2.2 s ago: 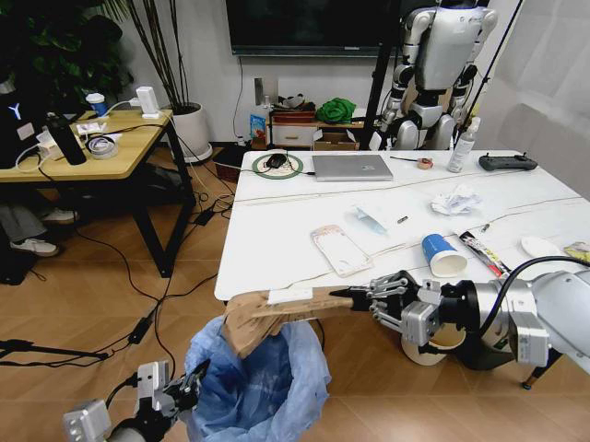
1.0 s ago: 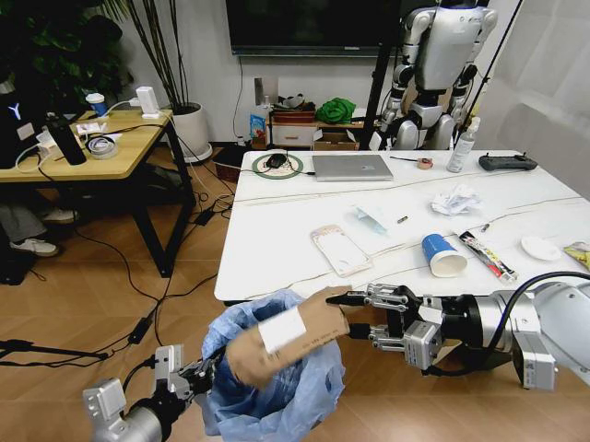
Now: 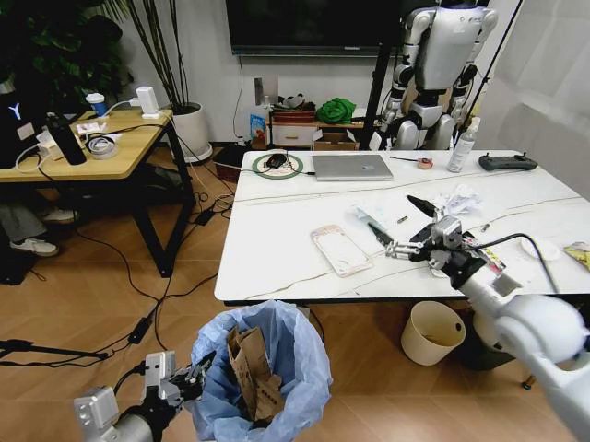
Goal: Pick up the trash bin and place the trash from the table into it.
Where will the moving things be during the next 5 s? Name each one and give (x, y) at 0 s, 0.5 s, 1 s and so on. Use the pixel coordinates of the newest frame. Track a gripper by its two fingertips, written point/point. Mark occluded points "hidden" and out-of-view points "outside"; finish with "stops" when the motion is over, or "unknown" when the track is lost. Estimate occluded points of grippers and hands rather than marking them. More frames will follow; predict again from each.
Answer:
flat pale pink package: (341, 250) (341, 250) (341, 250) (341, 250) (341, 250) (341, 250) (341, 250) (338, 248) (334, 246) (333, 243) (337, 234)
robot's right gripper: (404, 200)/(372, 227) (402, 238)/(374, 236) (382, 251)/(358, 242) (363, 257)/(343, 244) (336, 262)/(319, 246) (351, 269)/(333, 252) (353, 264)/(335, 247) (351, 262)/(335, 247) (348, 259)/(341, 253) (344, 258)/(344, 257) (348, 250)/(348, 250)

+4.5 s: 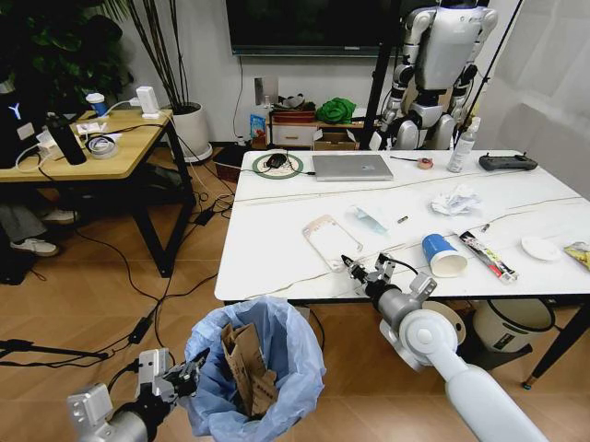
trash bin with blue liner: (255, 370) (256, 370) (256, 369) (255, 368) (253, 368) (251, 366) (247, 364) (246, 363) stops
brown paper bag: (249, 371) (249, 370) (250, 370) (249, 367) (248, 367) (245, 366) (241, 364) (240, 362) (241, 360) stops
flat pale pink package: (333, 243) (337, 234) (341, 225) (346, 215) (339, 219) (324, 216) (304, 210) (281, 230) (255, 267) (239, 294) (238, 302)
robot's left gripper: (205, 351)/(205, 351) (207, 351)/(207, 351) (207, 351)/(207, 351) (207, 349)/(208, 349) (207, 346)/(208, 346) (199, 350)/(199, 350) (196, 352)/(196, 352) (201, 347)/(201, 347) (200, 343)/(200, 343) (198, 340)/(198, 340) (196, 338)/(196, 338)
robot's right gripper: (344, 258)/(344, 257) (348, 250)/(348, 250) (353, 238)/(353, 238) (358, 228)/(358, 228) (351, 233)/(351, 232) (341, 236)/(341, 235) (327, 232)/(327, 232) (304, 244)/(304, 244) (283, 290)/(282, 290) (276, 318)/(276, 318) (275, 322)/(275, 322)

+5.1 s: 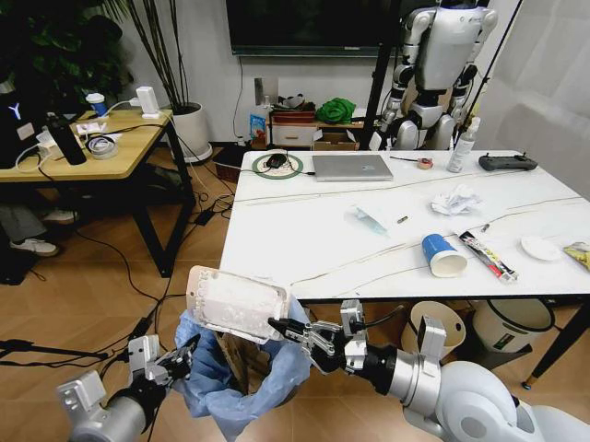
trash bin with blue liner: (242, 360) (245, 359) (247, 358) (249, 358) (251, 359) (251, 359) (249, 360) (248, 360) (248, 358) (259, 362) (275, 367)
brown paper bag: (240, 356) (241, 356) (243, 355) (244, 355) (246, 356) (246, 356) (245, 357) (243, 357) (243, 355) (253, 360) hidden
flat pale pink package: (238, 304) (241, 320) (244, 336) (247, 343) (250, 344) (250, 344) (248, 345) (247, 345) (246, 343) (257, 348) (273, 354)
light blue face mask: (368, 219) (368, 219) (368, 219) (368, 219) (368, 219) (368, 219) (369, 218) (368, 217) (363, 215) (361, 194) (343, 170)
robot's left gripper: (196, 338)/(196, 338) (195, 337)/(195, 337) (196, 341)/(197, 341) (199, 341)/(199, 341) (198, 342)/(199, 342) (202, 343)/(202, 342) (201, 343)/(201, 343) (200, 343)/(200, 343) (200, 342)/(200, 342) (203, 344)/(203, 344) (226, 347)/(226, 347)
robot's right gripper: (275, 322)/(274, 323) (277, 321)/(270, 329) (302, 258)/(286, 270) (380, 218)/(353, 218) (406, 217)/(376, 219) (397, 206)/(370, 207) (381, 210)/(355, 212) (377, 214)/(362, 215) (370, 215)/(368, 215) (369, 204)/(369, 204) (354, 172)/(354, 172)

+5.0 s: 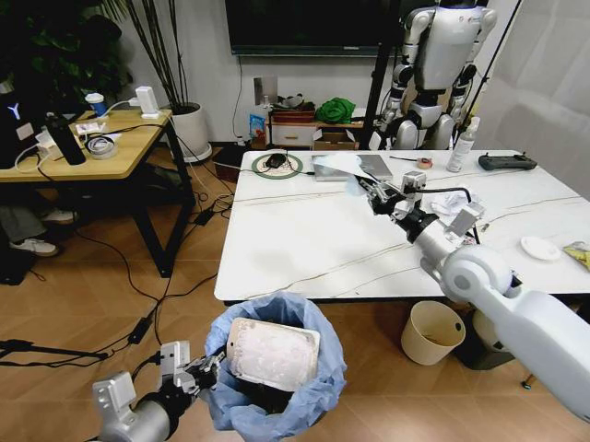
trash bin with blue liner: (275, 367) (282, 355) (281, 355) (282, 354) (281, 355) (279, 354) (276, 355) (273, 361) (271, 367) (272, 370) (274, 371)
flat pale pink package: (273, 354) (280, 338) (278, 343) (280, 341) (280, 342) (277, 339) (274, 342) (270, 347) (268, 355) (270, 359) (273, 360)
light blue face mask: (343, 170) (282, 246) (259, 303) (266, 312) (268, 319) (249, 341) (237, 350) (234, 357) (233, 363) (234, 367) (237, 367)
robot's left gripper: (226, 347)/(226, 347) (235, 332)/(235, 332) (232, 336)/(232, 336) (234, 333)/(234, 332) (233, 329)/(234, 329) (231, 330)/(231, 330) (228, 333)/(228, 333) (225, 343)/(225, 343) (223, 352)/(223, 352) (222, 352)/(222, 352) (230, 350)/(231, 350)
robot's right gripper: (354, 172)/(354, 172) (305, 238)/(305, 238) (275, 293)/(275, 293) (278, 312)/(278, 312) (284, 319)/(283, 320) (292, 303)/(279, 327) (301, 284)/(279, 325) (332, 190)/(302, 211) (393, 176)/(359, 182) (429, 189)/(395, 189) (496, 236)/(458, 234)

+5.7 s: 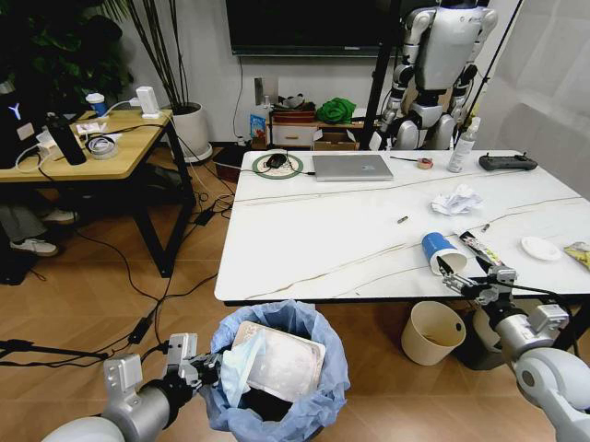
flat pale pink package: (278, 361) (275, 358) (274, 357) (275, 356) (274, 356) (272, 355) (270, 353) (270, 351) (272, 353) stops
blue and white paper cup: (443, 254) (449, 252) (443, 252) (443, 252) (443, 252) (443, 252) (444, 252) (443, 251) (411, 238) (371, 222) (329, 242)
robot's right gripper: (475, 259)/(441, 259) (477, 262)/(445, 262) (466, 256)/(435, 256) (485, 253)/(451, 254) (455, 262)/(424, 264) (449, 260)/(419, 260) (445, 251)/(425, 251) (434, 255)/(431, 255) (433, 251)/(433, 251) (396, 223)/(395, 223) (337, 270)/(337, 270)

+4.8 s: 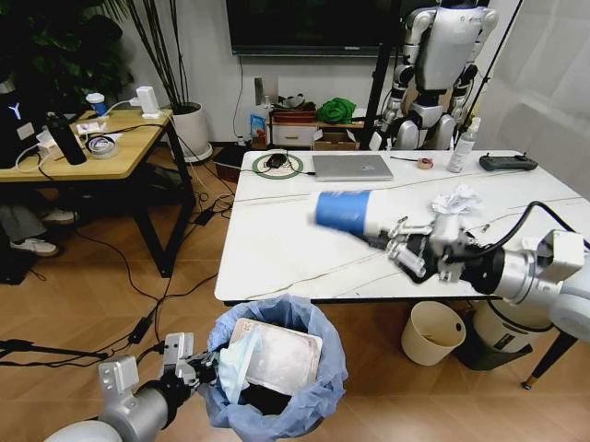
trash bin with blue liner: (275, 368) (278, 367) (288, 359) (293, 349) (292, 350) (292, 349) (292, 349) (291, 349) (291, 345) (289, 348) (288, 358)
flat pale pink package: (276, 356) (278, 353) (287, 344) (294, 334) (292, 334) (291, 335) (292, 335) (291, 334) (291, 333) (291, 336) (289, 345)
light blue face mask: (238, 362) (240, 358) (248, 348) (254, 337) (253, 338) (254, 340) (257, 340) (258, 340) (256, 338) (256, 341) (255, 352)
blue and white paper cup: (348, 213) (313, 263) (304, 281) (310, 294) (302, 296) (298, 307) (302, 316) (302, 324) (298, 317) (292, 318) (291, 329)
robot's left gripper: (227, 345)/(227, 345) (229, 342)/(229, 342) (242, 327)/(242, 327) (248, 318)/(248, 318) (246, 319)/(246, 319) (247, 318)/(247, 318) (247, 316)/(247, 316) (246, 313)/(246, 313) (245, 312)/(245, 312) (243, 316)/(244, 316) (244, 327)/(244, 327)
robot's right gripper: (360, 230)/(360, 230) (330, 286)/(330, 286) (317, 308)/(317, 308) (326, 312)/(326, 312) (318, 320)/(318, 320) (308, 336)/(307, 336) (320, 347)/(320, 347) (323, 338)/(321, 350) (327, 319)/(321, 362) (333, 286)/(322, 342) (351, 237)/(319, 270)

